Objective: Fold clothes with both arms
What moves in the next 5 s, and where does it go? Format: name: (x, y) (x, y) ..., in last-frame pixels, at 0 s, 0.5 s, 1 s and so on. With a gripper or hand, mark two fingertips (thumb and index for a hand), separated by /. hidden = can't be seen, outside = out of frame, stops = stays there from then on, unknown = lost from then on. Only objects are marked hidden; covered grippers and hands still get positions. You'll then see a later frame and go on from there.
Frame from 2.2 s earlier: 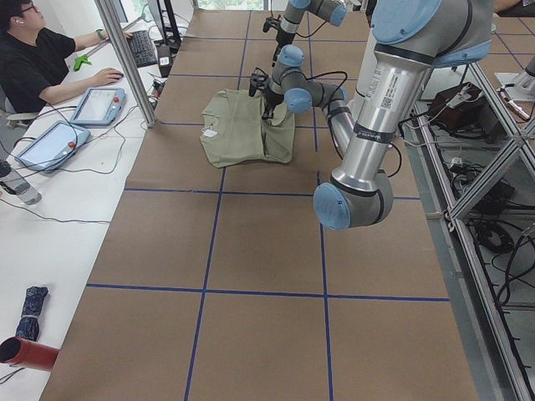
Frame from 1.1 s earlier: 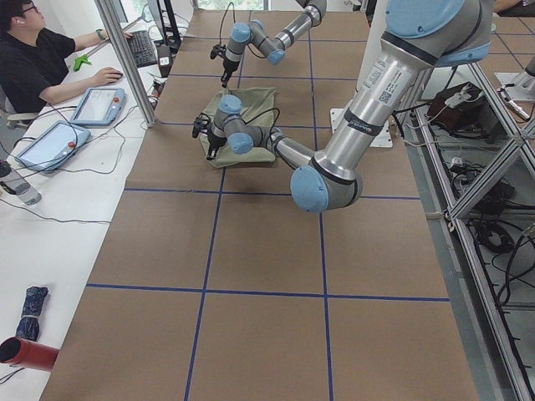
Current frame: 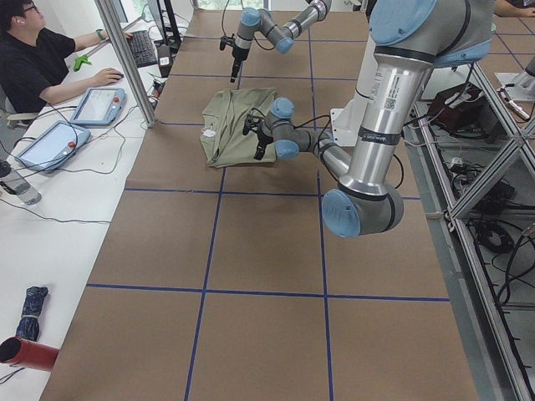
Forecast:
olive green shirt: (238, 127) (238, 127) (238, 127) (238, 128) (235, 132) (228, 144) (219, 151) (211, 158) stops
robot's left gripper: (255, 158)/(259, 142) (269, 164)/(271, 148) (269, 165)/(271, 152) (270, 158)/(270, 157) (252, 167)/(252, 166) (202, 184)/(202, 183) (166, 188)/(166, 187) (175, 183)/(184, 172) (185, 179)/(195, 162) stops
robot's right gripper: (232, 83)/(235, 74) (233, 84)/(235, 75) (233, 84)/(235, 75) (233, 84)/(236, 75) (235, 85)/(237, 77) (236, 87)/(238, 78) (239, 88)/(241, 80) (238, 102)/(241, 94) (240, 117)/(245, 112) (242, 121)/(247, 116) (243, 121)/(247, 117)

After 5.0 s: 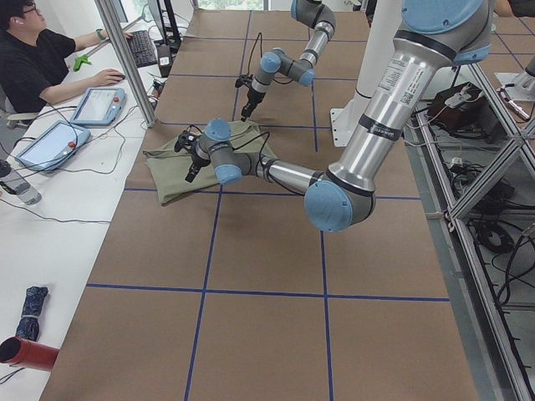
olive green shirt: (208, 160) (208, 160) (208, 160) (209, 159) (210, 159) (220, 154) (239, 145) (258, 135) stops
robot's right gripper: (243, 122)/(247, 117) (244, 122)/(247, 118) (245, 123)/(249, 120) (246, 123)/(248, 121) (248, 121)/(248, 121) (265, 110)/(265, 110) (297, 104)/(297, 104) (304, 105)/(305, 103) (293, 108)/(293, 99) (272, 123)/(273, 112) (260, 126)/(261, 121)

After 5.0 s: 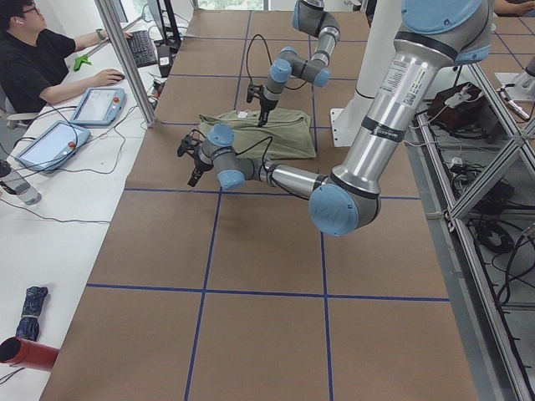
robot's right gripper: (260, 127)/(260, 121) (257, 130)/(258, 125) (257, 130)/(258, 127) (258, 129)/(258, 126) (257, 128)/(257, 124) (256, 126)/(256, 124) (252, 122)/(252, 122) (253, 110)/(253, 110) (259, 109)/(259, 105) (273, 114)/(273, 102) (287, 122)/(287, 109)

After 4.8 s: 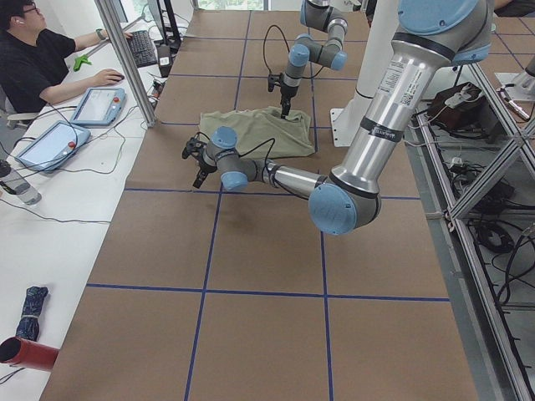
robot's left gripper: (196, 186)/(205, 169) (196, 186)/(206, 169) (197, 186)/(206, 169) (197, 186)/(206, 169) (197, 186)/(207, 169) (197, 185)/(207, 169) (199, 180)/(208, 164) (220, 170)/(228, 151) (265, 151)/(266, 131) (294, 151)/(290, 133) (308, 155)/(303, 138)
robot's right gripper: (282, 118)/(281, 106) (290, 124)/(289, 113) (292, 123)/(290, 115) (291, 119)/(291, 118) (293, 112)/(292, 112) (293, 109)/(293, 108) (295, 106)/(293, 98) (294, 103)/(292, 95) (288, 98)/(290, 93) (283, 96)/(287, 91) (282, 95)/(286, 91)

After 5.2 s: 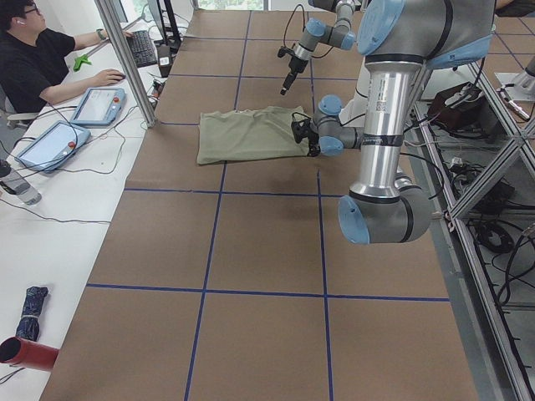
hand on the left: (117, 72)/(125, 76) (117, 71)/(125, 75) (117, 71)/(125, 75) (117, 71)/(125, 75) (117, 72)/(125, 76) (117, 72)/(125, 76) (99, 70)/(105, 74) (55, 66)/(56, 69) (11, 61)/(7, 63) (8, 62)/(2, 63) (8, 63)/(2, 64)
hand on the right: (128, 37)/(134, 35) (132, 40)/(143, 37) (134, 41)/(146, 38) (134, 42)/(146, 38) (83, 27)/(82, 25) (59, 21)/(54, 15) (51, 24)/(46, 18) (54, 38)/(54, 36) (56, 52)/(62, 55) (39, 68)/(34, 72) (34, 73)/(25, 78)
robot's left gripper: (310, 156)/(305, 140) (312, 155)/(307, 142) (309, 150)/(308, 147) (308, 147)/(307, 146) stops
robot's right gripper: (282, 95)/(286, 91) (282, 96)/(286, 91) (281, 96)/(286, 92) (287, 103)/(293, 98) (296, 112)/(302, 106) (295, 117)/(301, 111) (294, 119)/(300, 113) (294, 119)/(299, 114) (293, 119)/(299, 115) (291, 117)/(294, 115) (291, 115)/(292, 115)

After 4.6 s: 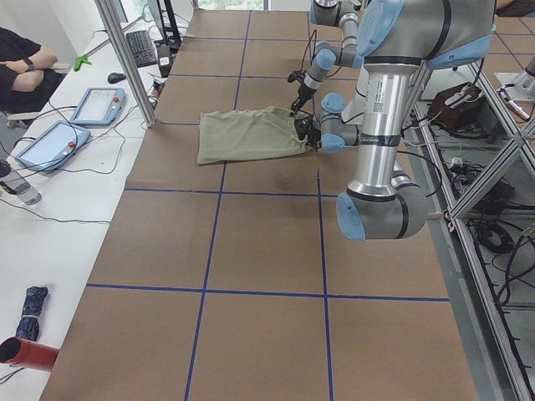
olive green shirt: (255, 134) (260, 131) (265, 127) (267, 128) (268, 131) (268, 133) (266, 135) stops
robot's left gripper: (307, 145)/(307, 144) (307, 142)/(307, 141) (314, 119)/(313, 119) (325, 97)/(325, 96) (300, 109)/(300, 109) (262, 129)/(262, 128) (249, 144)/(249, 144) (248, 147)/(249, 145) (245, 148)/(247, 136) stops
robot's right gripper: (291, 116)/(293, 115) (292, 113)/(292, 113) (300, 91)/(300, 91) (312, 74)/(313, 73) (290, 87)/(291, 86) (264, 99)/(265, 98) (252, 108)/(253, 107) (250, 108)/(251, 107) (247, 107)/(253, 100) (251, 110)/(259, 102) (253, 109)/(255, 108)

